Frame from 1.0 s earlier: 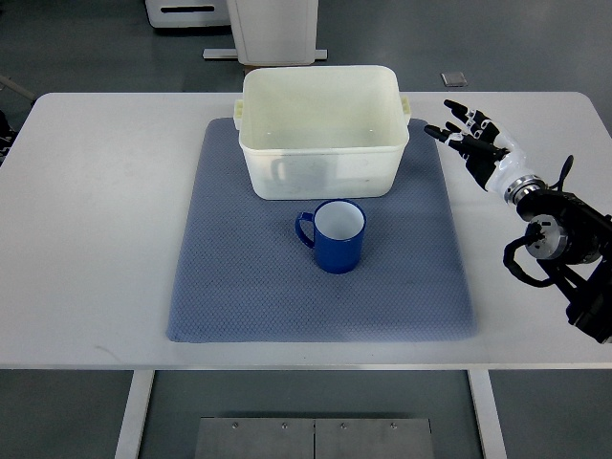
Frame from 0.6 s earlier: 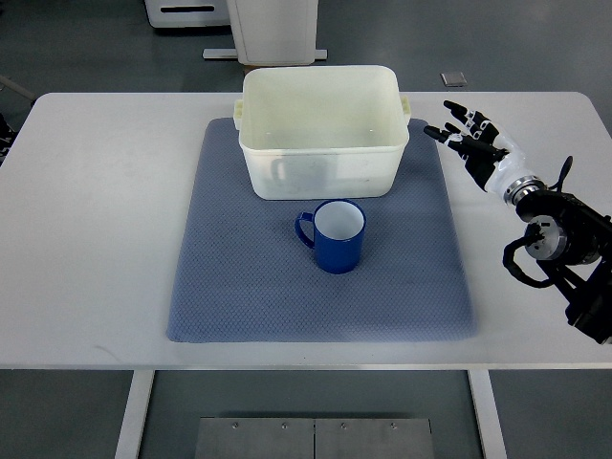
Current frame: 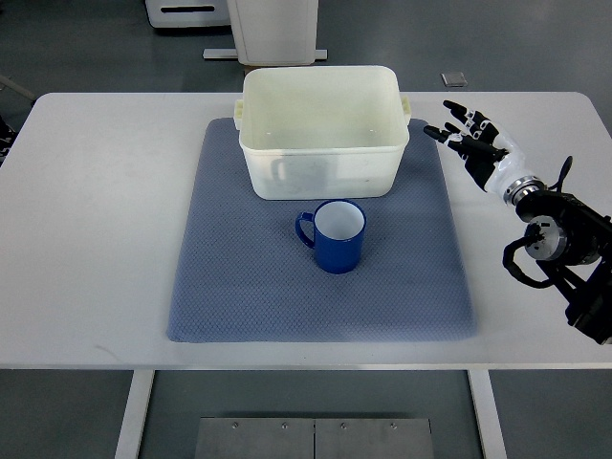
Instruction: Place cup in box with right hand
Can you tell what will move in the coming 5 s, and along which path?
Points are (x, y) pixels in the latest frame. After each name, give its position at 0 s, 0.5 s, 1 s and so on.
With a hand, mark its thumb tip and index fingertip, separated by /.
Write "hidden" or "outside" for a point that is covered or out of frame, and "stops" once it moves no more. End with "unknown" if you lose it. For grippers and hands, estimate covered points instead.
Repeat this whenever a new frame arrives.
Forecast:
right robot hand: (425, 129)/(444, 102) (425, 125)/(444, 98) (424, 112)/(445, 83) (411, 96)/(428, 56) (363, 138)/(362, 79) (331, 186)/(314, 118) (325, 227)/(300, 164) (329, 244)/(305, 184) (333, 253)/(313, 197) (334, 254)/(318, 200) (327, 260)/(318, 207)

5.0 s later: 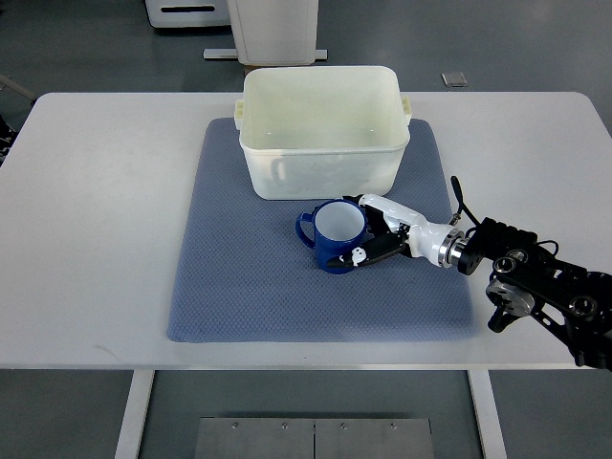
blue mug: (336, 235) (329, 205) (358, 158) (369, 98) (353, 104) (352, 101) (357, 101) (354, 111) (346, 138) stops
right robot hand: (328, 263)/(318, 209) (317, 223)/(314, 180) (346, 179)/(332, 140) (352, 115)/(345, 78) (333, 114)/(336, 81) (331, 110)/(336, 78) (334, 113)/(339, 78) (340, 107)/(347, 68) (356, 92)/(366, 43) (407, 89)/(425, 49) (436, 105)/(456, 72)

